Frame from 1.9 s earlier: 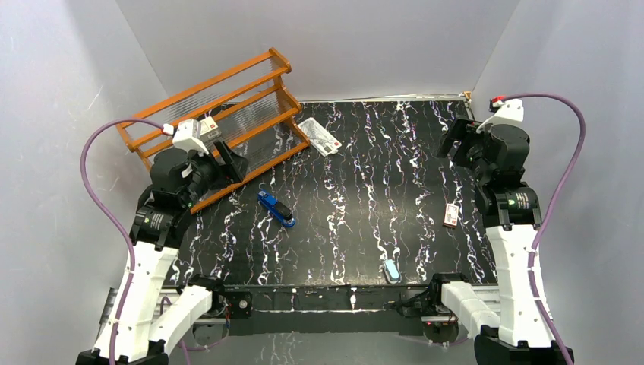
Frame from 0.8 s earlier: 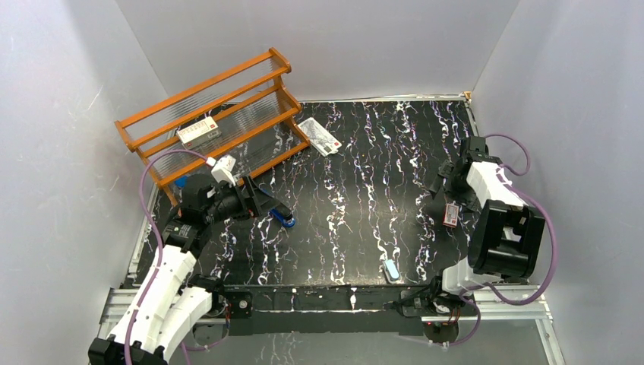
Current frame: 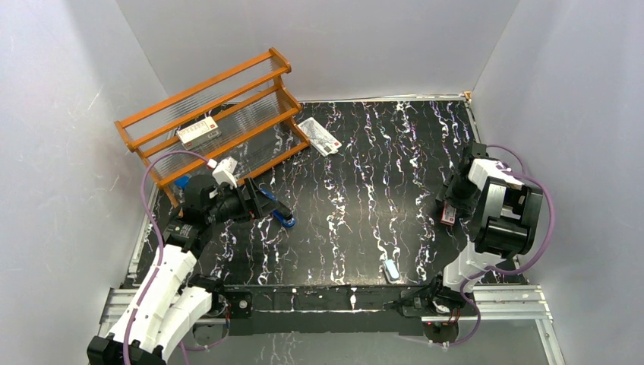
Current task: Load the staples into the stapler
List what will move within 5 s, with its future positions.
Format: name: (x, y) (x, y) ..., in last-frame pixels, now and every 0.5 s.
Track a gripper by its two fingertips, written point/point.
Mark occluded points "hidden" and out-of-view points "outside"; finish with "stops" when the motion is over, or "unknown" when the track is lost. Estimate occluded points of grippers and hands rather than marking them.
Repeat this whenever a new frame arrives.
red and white staple box: (449, 213) (429, 206) (416, 208) (418, 209) (419, 209) (400, 207) (364, 216) (345, 223) (343, 224) (343, 226) (336, 227)
robot's left gripper: (264, 207)/(278, 204) (263, 207)/(278, 204) (263, 208)/(278, 205) (263, 209)/(278, 205) (266, 214)/(282, 209) (275, 209)/(289, 199) (281, 196)/(295, 183) (274, 222)/(287, 208) (269, 220)/(284, 208) (275, 219)/(288, 208) (284, 221)/(293, 210)
robot's right gripper: (439, 208)/(456, 217) (422, 203)/(436, 208) (408, 200)/(432, 208) (411, 204)/(426, 212) (412, 206)/(427, 212) (403, 201)/(415, 203) (354, 214)/(363, 209) (334, 232)/(348, 214) (335, 229)/(346, 215) (338, 228)/(344, 219) (333, 229)/(338, 219)

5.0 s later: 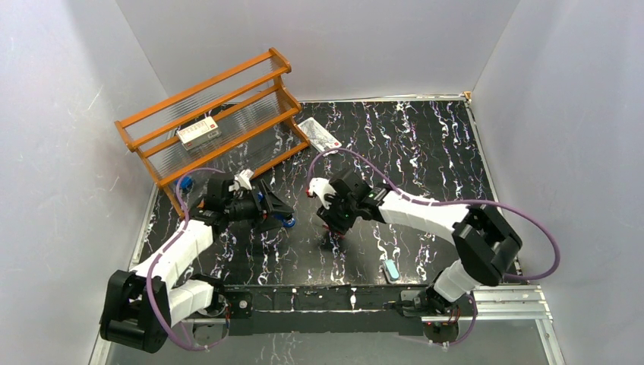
red and white staple box: (335, 227) (325, 238) (319, 242) (317, 244) (317, 245) (317, 247) stops
robot's left gripper: (284, 222)/(293, 211) (296, 231)/(299, 224) (301, 234)/(304, 230) (303, 237)/(305, 234) (306, 240)/(307, 238) (308, 243)/(310, 241) (308, 244)/(310, 242) (309, 244)/(311, 241) (307, 246)/(309, 244) (299, 253)/(303, 248) (299, 251)/(302, 246)
robot's right gripper: (331, 230)/(336, 220) (319, 242)/(322, 231) (314, 246)/(317, 235) (312, 246)/(315, 235) (312, 248)/(315, 236) (312, 250)/(315, 239) (313, 252)/(316, 241) (311, 250)/(315, 237) (314, 255)/(320, 236) (318, 255)/(321, 241) (315, 252)/(316, 240)

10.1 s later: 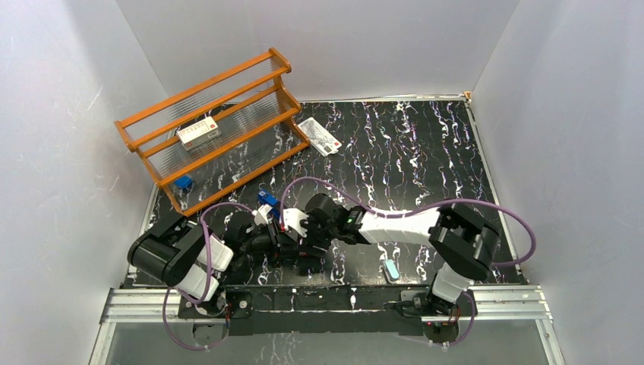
red and white staple box: (310, 251) (310, 249) (309, 248) (309, 248) (308, 248) (307, 248) (305, 249) (303, 251) (291, 245) (280, 241) (269, 239)
inner tray of staples: hidden hidden hidden hidden hidden (315, 248) (317, 249) (323, 249) (331, 248) hidden hidden
robot's left gripper: (304, 252)/(305, 251) (300, 254)/(303, 251) (302, 252)/(304, 250) (301, 252)/(303, 250) (303, 249)/(303, 249) (301, 249)/(301, 249) (296, 252)/(296, 252) (294, 254)/(294, 254) (284, 246)/(284, 246) (271, 247)/(271, 247) (249, 247)/(253, 241)
robot's right gripper: (307, 253)/(310, 232) (326, 255)/(326, 233) (325, 257)/(324, 239) (325, 254)/(324, 239) (325, 252)/(324, 240) (326, 252)/(325, 240) (329, 253)/(328, 241) (337, 253)/(336, 241) (344, 253)/(344, 239) (340, 259)/(341, 239) (331, 241)/(338, 221)

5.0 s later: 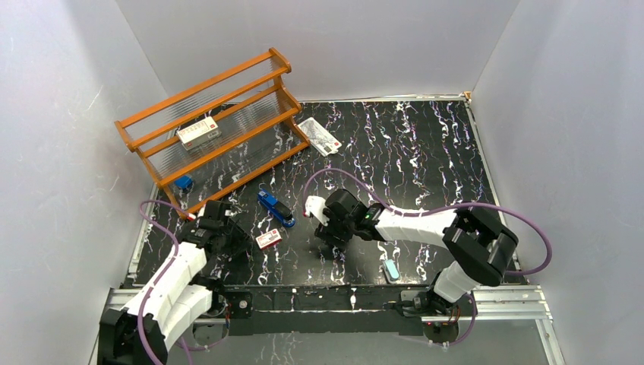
small light blue stapler: (390, 270) (390, 270) (390, 270) (390, 270) (390, 270) (390, 270) (390, 270) (387, 269) (377, 264) stops
robot's left gripper: (247, 247)/(252, 241) (255, 232)/(268, 220) (279, 245)/(294, 239) (276, 248)/(291, 242) (268, 238)/(281, 231) (278, 232)/(291, 225) (286, 231)/(299, 225) (286, 232)/(299, 227) (288, 235)/(300, 229) stops
robot's right gripper: (331, 239)/(339, 220) (324, 221)/(341, 204) (338, 215)/(363, 210) (349, 221)/(373, 221) (356, 226)/(380, 227) (373, 244)/(402, 250) (377, 268)/(401, 272) (383, 264)/(396, 264) (368, 255)/(379, 256) (353, 245)/(376, 246) (365, 260)/(384, 258)

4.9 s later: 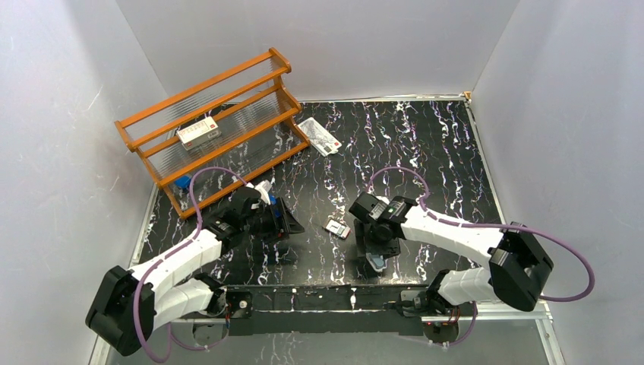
small light blue stapler: (375, 260) (375, 261) (373, 262) (340, 245) (332, 234) (333, 235) (334, 239) (338, 245) (342, 251) stops
robot's left gripper: (291, 236)/(304, 230) (293, 236)/(305, 231) (297, 235)/(310, 229) (305, 244)/(315, 239) (318, 248)/(325, 246) (323, 244)/(326, 244) (326, 248)/(326, 248) (327, 251)/(327, 251) (329, 261)/(329, 261) (329, 266)/(329, 266) (331, 268)/(331, 268)
robot's right gripper: (362, 257)/(384, 256) (368, 263)/(383, 261) (370, 263)/(378, 262) (337, 245)/(343, 247) (332, 235)/(337, 239) (332, 237)/(337, 241) (332, 242)/(337, 246) (339, 244)/(344, 249) (347, 246)/(352, 250) stops

